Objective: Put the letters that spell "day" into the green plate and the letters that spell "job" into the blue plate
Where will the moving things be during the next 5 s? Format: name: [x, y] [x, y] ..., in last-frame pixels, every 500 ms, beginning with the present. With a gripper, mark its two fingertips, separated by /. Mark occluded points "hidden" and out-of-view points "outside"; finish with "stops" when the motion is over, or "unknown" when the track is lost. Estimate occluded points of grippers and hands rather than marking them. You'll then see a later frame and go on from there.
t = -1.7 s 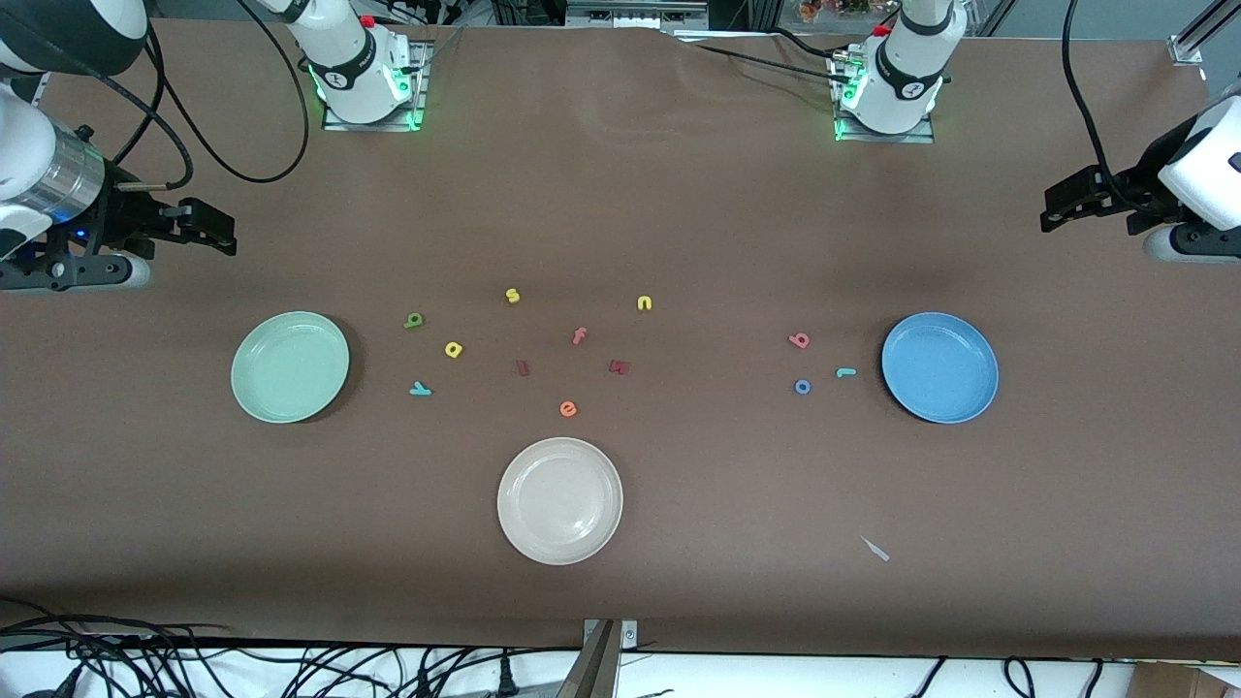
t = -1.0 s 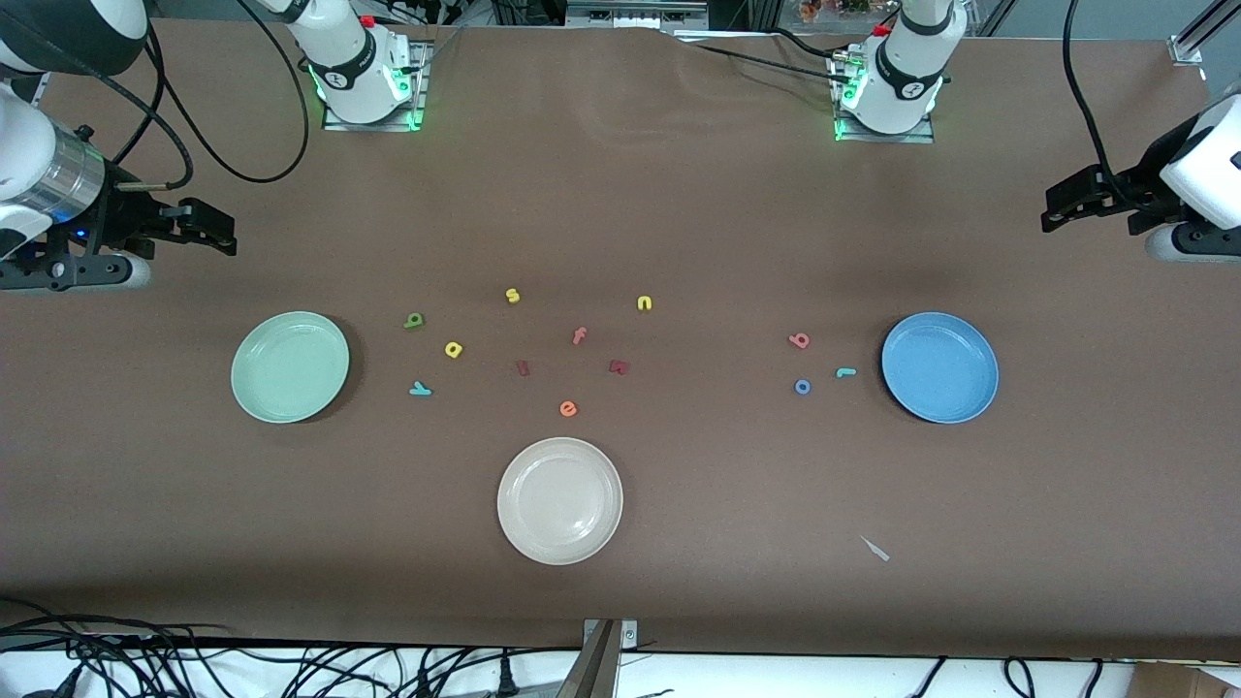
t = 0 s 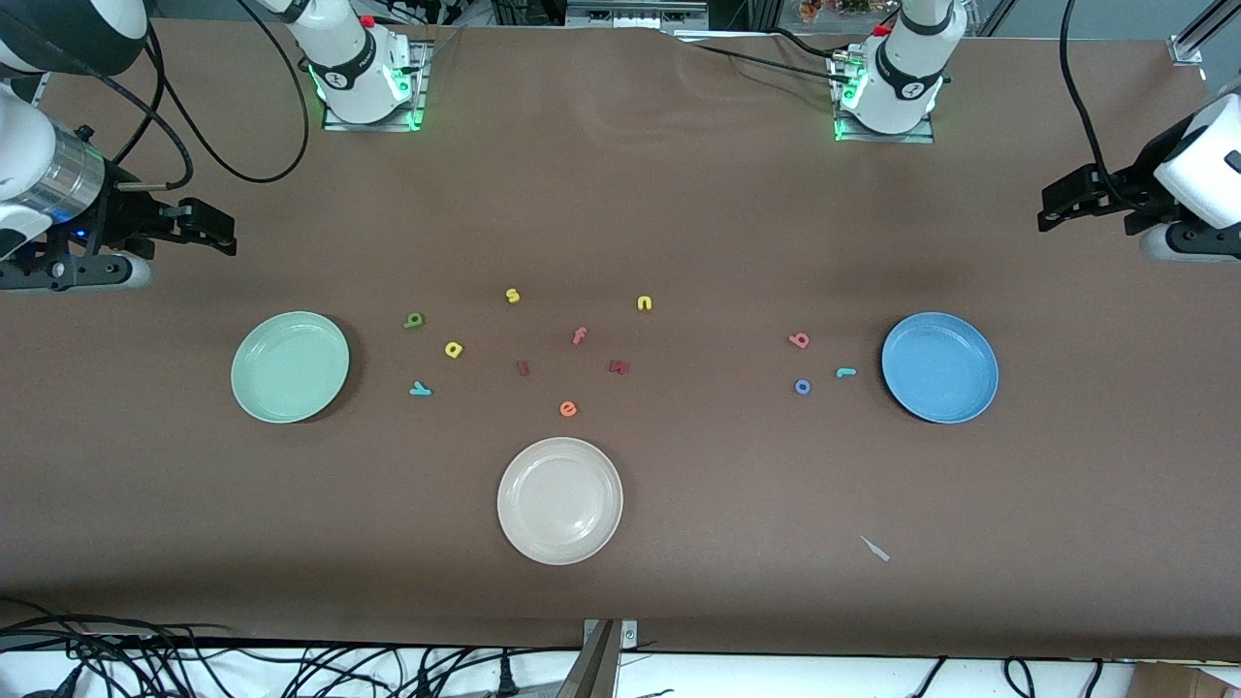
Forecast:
robot's left gripper: [1043, 221]/[1122, 225] [1024, 218]/[1103, 224] [1025, 218]/[1104, 225] [1027, 219]/[1106, 225] [1021, 219]/[1098, 225] [1018, 206]/[1095, 213] stops

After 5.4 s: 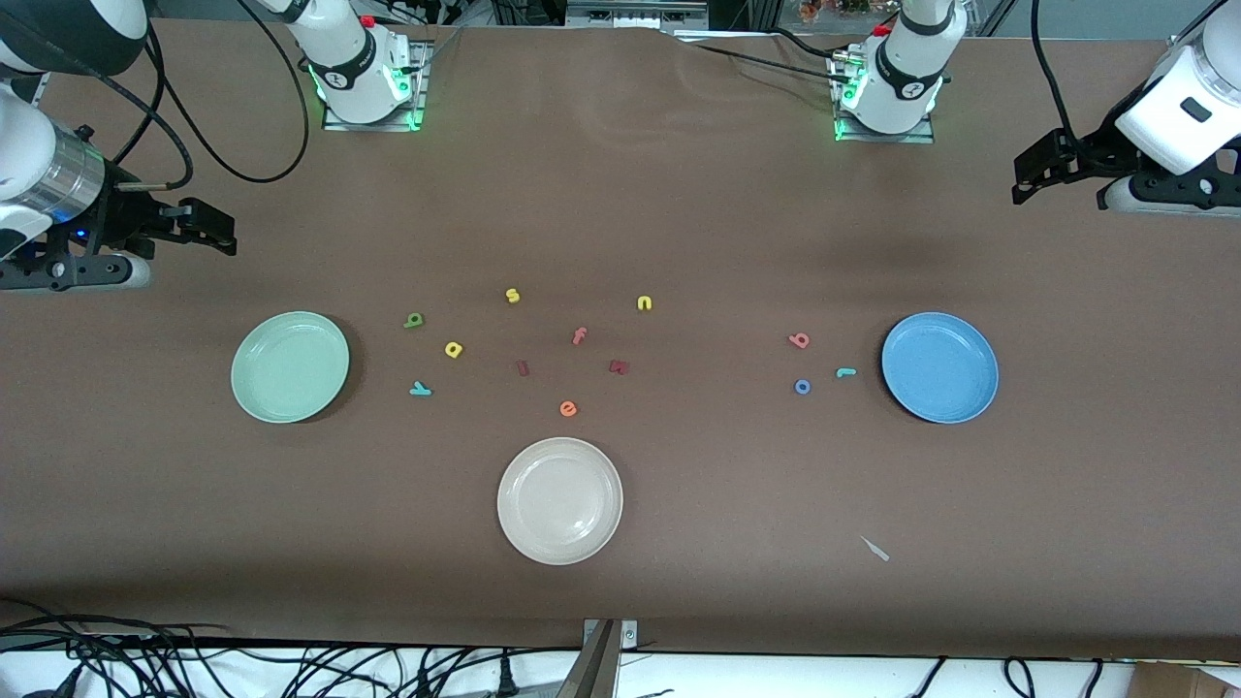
robot's left gripper: [1018, 196]/[1095, 201] [1019, 196]/[1095, 201] [1000, 226]/[1075, 233] [944, 250]/[1016, 262] [861, 306]/[924, 318] [831, 304]/[888, 316] [792, 323]/[844, 337] [775, 334]/[823, 348] stops
robot's right gripper: [158, 253]/[232, 249] [158, 253]/[232, 249] [173, 256]/[247, 250] [194, 266]/[266, 260] [259, 278]/[326, 274] [346, 292]/[405, 293] [376, 298]/[428, 300] [392, 302]/[441, 307] [393, 309]/[441, 313] [391, 316]/[434, 318] [398, 322]/[431, 323]

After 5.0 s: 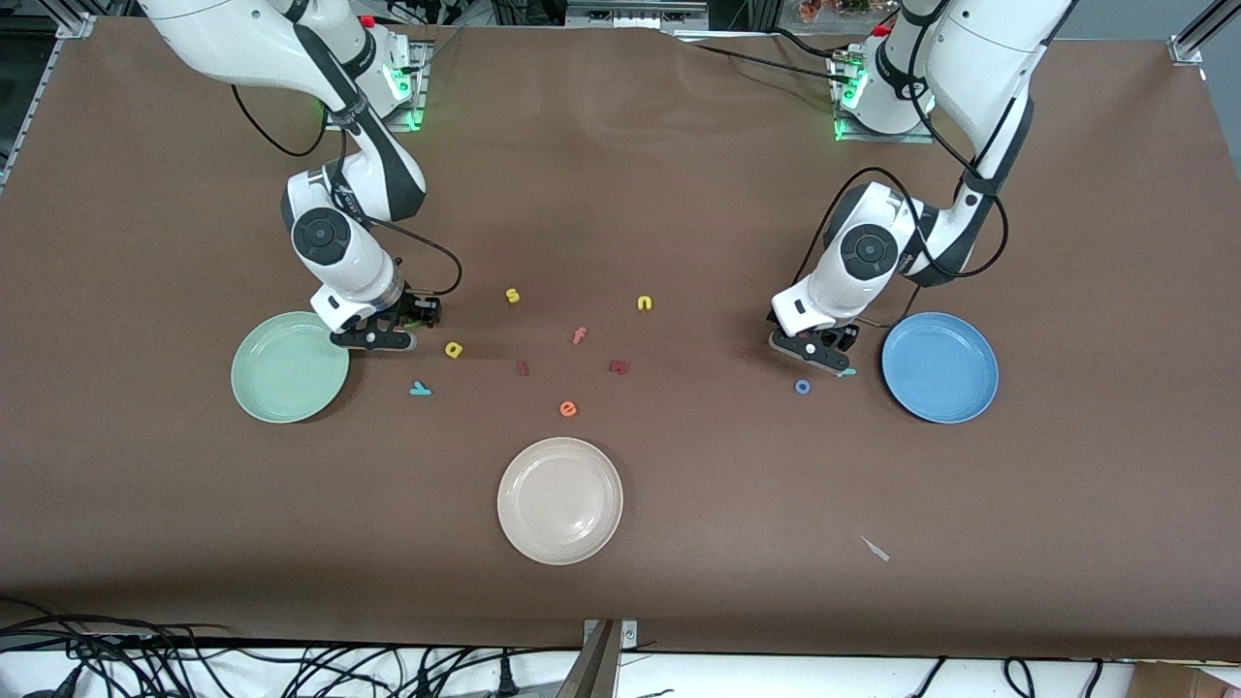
robot's left gripper: [780, 327]/[821, 343] [790, 334]/[808, 341] [813, 333]/[832, 340] [910, 321]/[931, 328] [910, 322]/[944, 335] [869, 325]/[911, 345] [838, 342]/[873, 371] [827, 350]/[860, 381] [828, 353]/[859, 382] [838, 367]/[846, 375] [868, 371]/[875, 377]

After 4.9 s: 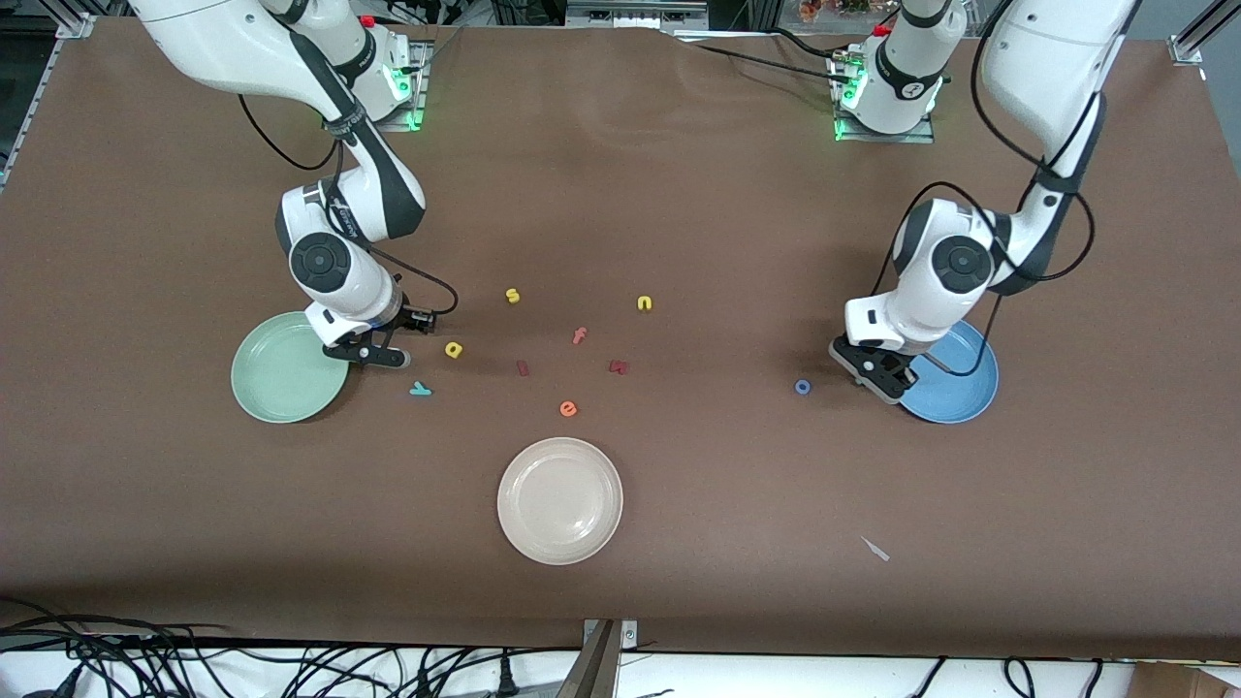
blue letter o: [801, 386] [801, 386] [801, 386] hidden hidden hidden hidden hidden hidden hidden [917, 355]
robot's left gripper: [858, 373]/[865, 378] [910, 360]/[920, 367] [886, 345]/[922, 369] [801, 360]/[838, 381] [783, 366]/[818, 387] [784, 368]/[816, 387] [790, 374]/[808, 385] [794, 377]/[806, 384] [830, 371]/[844, 377] [923, 330]/[937, 337] [937, 321]/[973, 338]
robot's right gripper: [395, 325]/[425, 330] [394, 317]/[429, 322] [399, 314]/[434, 318] [404, 316]/[434, 320] [408, 317]/[434, 321] [413, 318]/[432, 321] [416, 319]/[431, 321] [416, 319]/[431, 321] [414, 319]/[429, 321] [388, 326]/[404, 327] [323, 343]/[340, 342]

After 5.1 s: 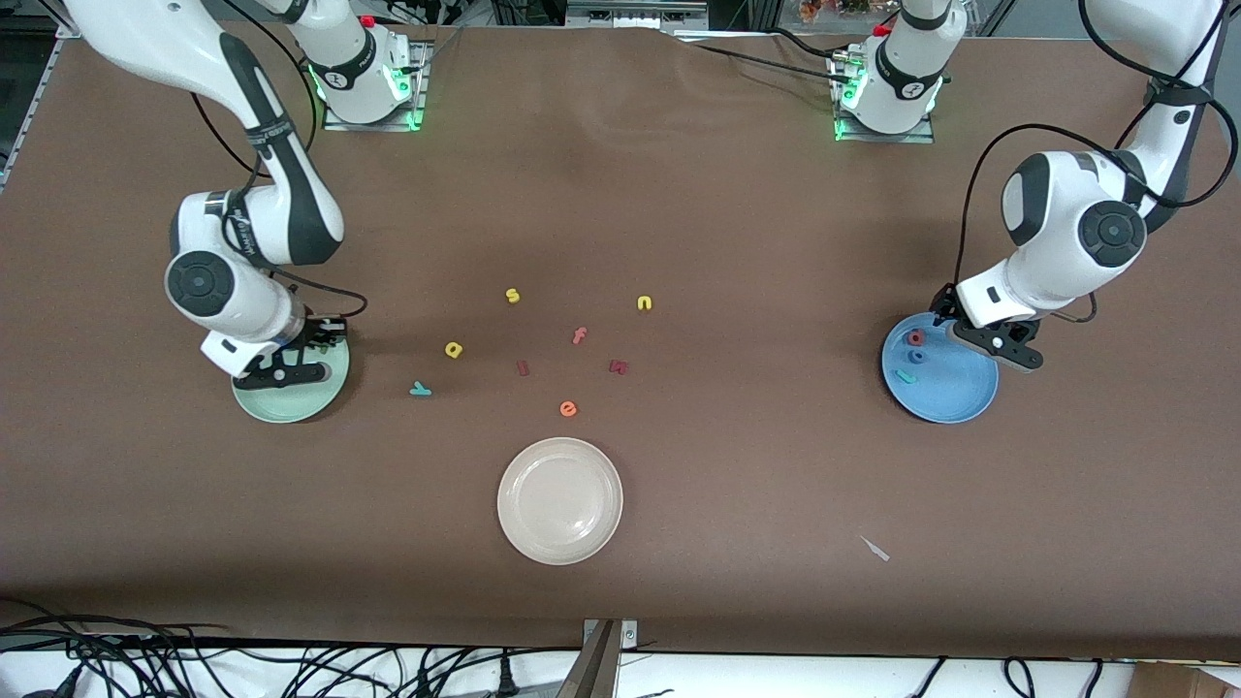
robot's left gripper: [938, 320]/[979, 339] [956, 309]/[1011, 331] [1001, 255]/[1066, 278] [1064, 200]/[1147, 221] [1043, 231]/[1124, 248] [1035, 233]/[1112, 245] [1026, 226]/[1103, 234] stops
robot's right gripper: [316, 345]/[333, 343] [286, 359]/[323, 354] [334, 351]/[386, 355] [386, 338]/[435, 351] [413, 339]/[460, 354] [424, 343]/[469, 358] [439, 339]/[479, 352] [442, 345]/[478, 356] [439, 348]/[472, 357] stops

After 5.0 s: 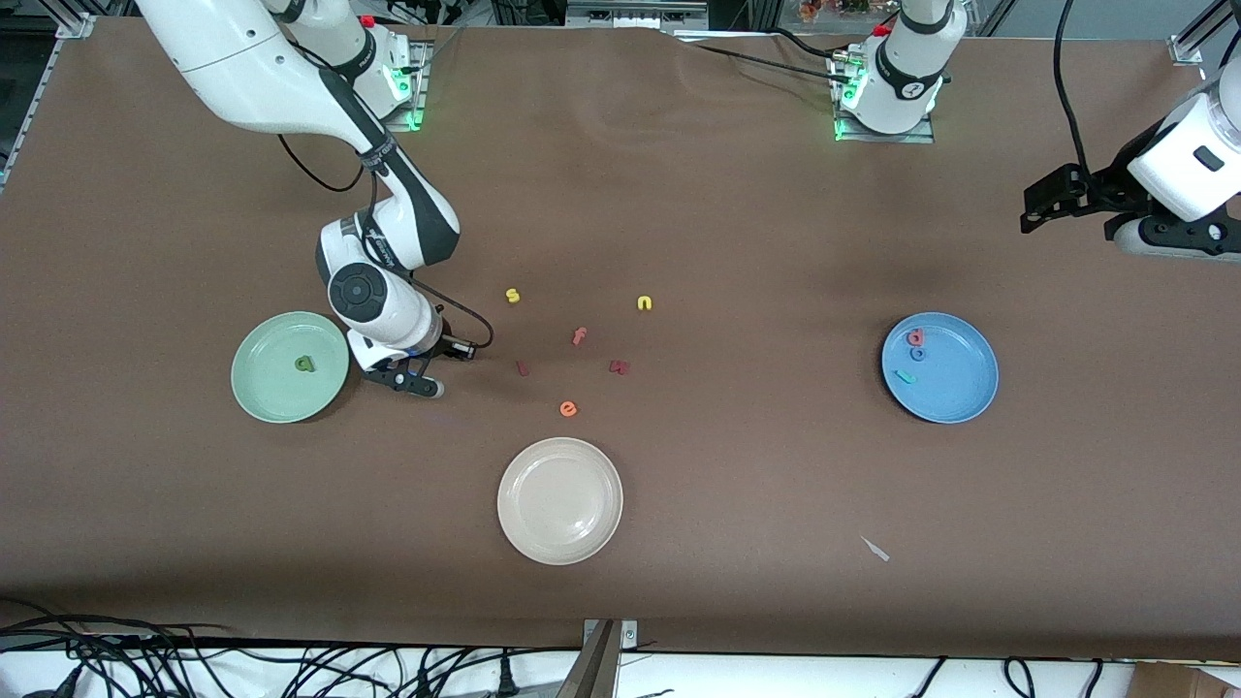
robot's right gripper: [446, 351]/[463, 356] [447, 351]/[461, 355] [447, 352]/[461, 355] [389, 364]/[405, 365] [314, 367]/[330, 365] [289, 366]/[327, 357] [338, 365]/[389, 344] [366, 381]/[405, 345] [395, 399]/[425, 357] [406, 416]/[428, 370] [411, 411]/[428, 371]

